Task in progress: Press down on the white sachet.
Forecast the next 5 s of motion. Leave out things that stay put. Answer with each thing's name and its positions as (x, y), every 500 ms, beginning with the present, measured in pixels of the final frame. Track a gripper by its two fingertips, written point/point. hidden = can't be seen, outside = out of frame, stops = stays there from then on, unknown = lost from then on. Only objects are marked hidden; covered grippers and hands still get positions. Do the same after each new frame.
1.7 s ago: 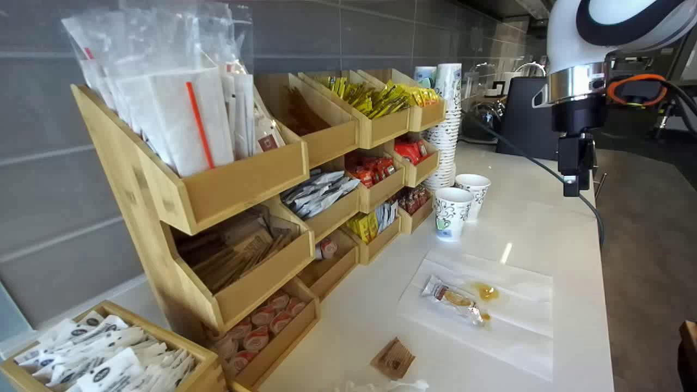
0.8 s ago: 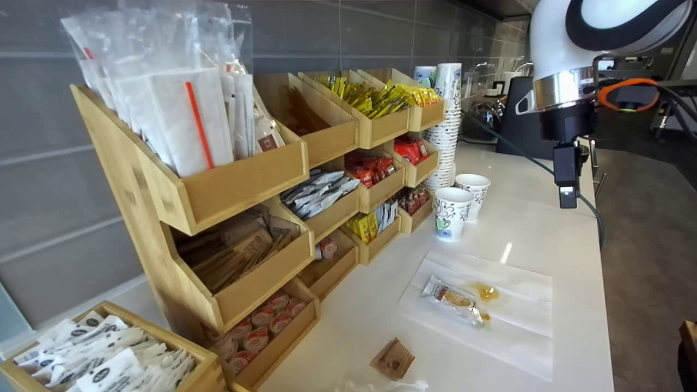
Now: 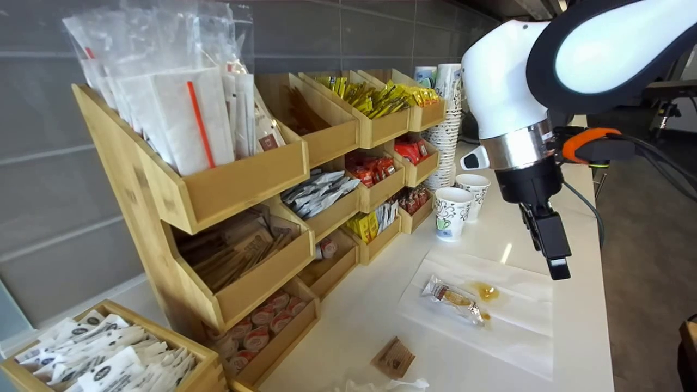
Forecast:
gripper: (543, 248)/(559, 276) (509, 249)/(520, 278) (466, 251)/(468, 281) (458, 271)/(458, 286) (451, 291)/(451, 292) (442, 295)/(442, 295) (438, 295)/(438, 295) (438, 295)/(438, 295) (438, 293)/(438, 294) (437, 291)/(437, 291) (451, 290)/(451, 290)

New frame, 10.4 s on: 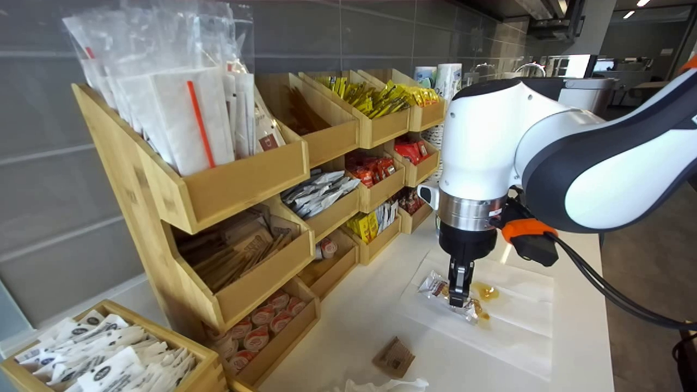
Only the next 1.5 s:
gripper: (455, 303)/(455, 303) (452, 284)/(451, 285) (455, 256)/(453, 277) (472, 229)/(474, 262)

